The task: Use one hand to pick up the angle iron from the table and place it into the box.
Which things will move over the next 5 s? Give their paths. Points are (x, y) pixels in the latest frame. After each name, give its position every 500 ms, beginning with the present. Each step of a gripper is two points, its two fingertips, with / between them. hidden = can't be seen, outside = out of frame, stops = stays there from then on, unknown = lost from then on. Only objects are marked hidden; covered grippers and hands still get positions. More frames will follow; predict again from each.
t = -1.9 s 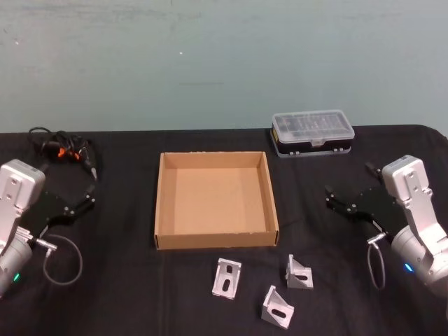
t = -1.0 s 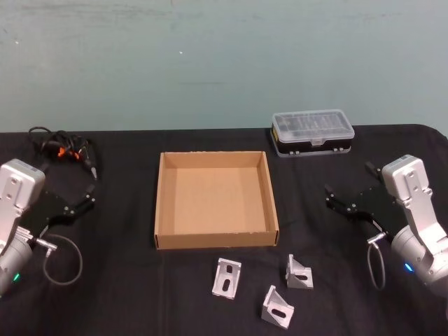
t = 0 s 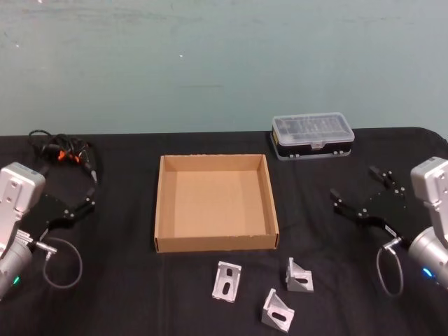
robot's right gripper: (335, 190)/(372, 168) (338, 208)/(371, 183) (327, 238)/(352, 205) (312, 257)/(332, 220) (299, 268)/(317, 230) (291, 277)/(308, 238) (285, 280)/(301, 242) (280, 282)/(295, 244) (275, 283)/(291, 245) (275, 283)/(290, 245) (277, 275)/(287, 251)

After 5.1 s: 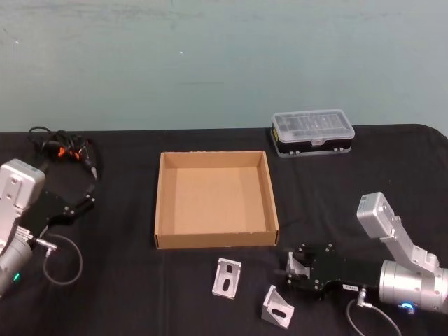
silver angle bracket: (298, 268) (298, 268) (293, 236) (280, 205) (262, 195) (248, 186) (240, 189) (219, 207) stops
robot's right gripper: (278, 273)/(286, 253) (279, 272)/(286, 254) (278, 248)/(286, 231) (261, 205)/(269, 188) (242, 187)/(250, 172) (229, 185)/(237, 171) (227, 185)/(235, 170) (224, 191)/(238, 165) (224, 194)/(241, 162) (234, 201)/(252, 168) (246, 232)/(263, 193)

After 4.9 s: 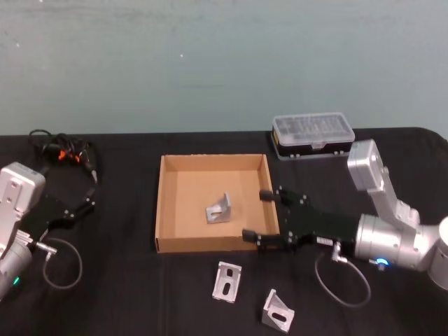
silver angle bracket: (277, 309) (277, 309) (277, 309) (277, 309) (277, 309) (277, 309) (277, 309) (276, 309) (276, 297) (277, 247) (268, 211)
robot's right gripper: (245, 228)/(262, 190) (250, 258)/(266, 216) (251, 284)/(269, 241) (252, 304)/(270, 261) (251, 315)/(269, 273) (250, 321)/(267, 279) (250, 318)/(266, 281) (254, 308)/(262, 288) (254, 304)/(263, 285) (257, 244)/(267, 227) (248, 209)/(258, 192)

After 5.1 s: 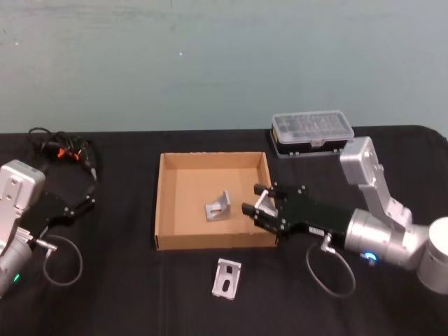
silver angle bracket: (267, 207) (256, 192) (248, 193) (248, 195) (244, 212) stops
robot's right gripper: (246, 206)/(257, 189) (238, 193)/(248, 178) (230, 194)/(240, 180) (230, 194)/(240, 180) (226, 201)/(245, 174) (224, 205)/(243, 173) (220, 222)/(237, 187) (216, 258)/(231, 220) (214, 277)/(228, 239) (214, 279)/(229, 241) (215, 275)/(227, 243)

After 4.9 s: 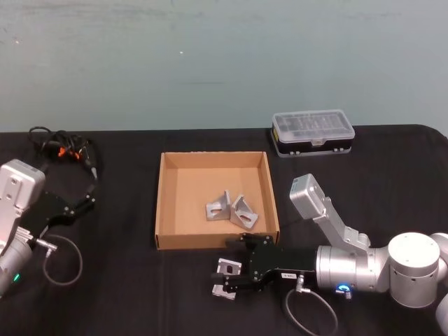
silver angle bracket: (227, 279) (227, 279) (226, 281) (225, 284) (223, 244) (220, 205) (212, 200) (208, 202) (197, 209) (193, 211) (193, 211)
robot's right gripper: (215, 277)/(228, 242) (217, 268)/(225, 249) (223, 260)/(224, 257) (223, 260)/(224, 257) (224, 236)/(225, 232) (226, 181)/(228, 178) (211, 182)/(212, 179) (208, 184)/(210, 181) (204, 187)/(210, 178) (201, 195)/(216, 170) (224, 195)/(248, 165)

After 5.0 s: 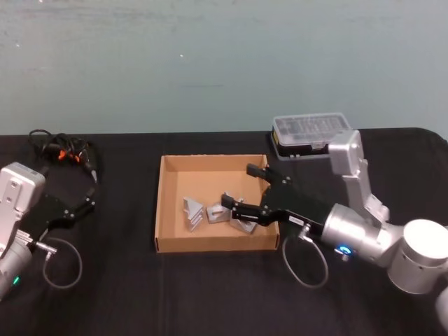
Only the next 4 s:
robot's right gripper: (224, 195)/(248, 165) (246, 217)/(272, 189) (252, 231)/(278, 205) stops

